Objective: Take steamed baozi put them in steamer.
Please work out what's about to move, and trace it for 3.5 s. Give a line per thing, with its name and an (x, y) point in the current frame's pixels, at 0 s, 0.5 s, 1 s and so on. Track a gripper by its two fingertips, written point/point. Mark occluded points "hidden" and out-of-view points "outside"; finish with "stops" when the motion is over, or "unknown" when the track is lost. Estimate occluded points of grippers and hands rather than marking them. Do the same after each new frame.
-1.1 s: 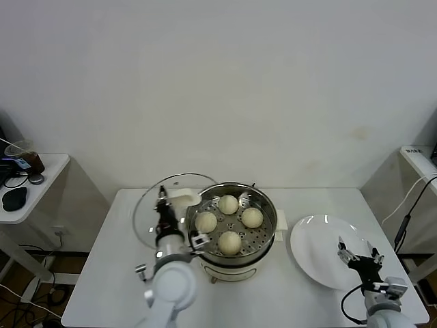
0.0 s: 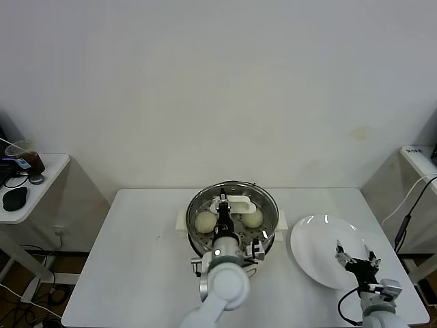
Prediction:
robot's left gripper: (223, 189)/(224, 191) (223, 192)/(223, 194) (223, 191)/(223, 193) (222, 193)/(222, 197) (222, 196)/(224, 212) (190, 192)/(202, 212) (144, 208)/(173, 222) (136, 245)/(168, 251)
robot's right gripper: (369, 245)/(342, 239) (366, 246)/(340, 240) (366, 246)/(339, 241) (365, 246)/(338, 240) (363, 246)/(337, 240) (354, 245)/(328, 241) (336, 245)/(309, 245) (331, 251)/(304, 251)

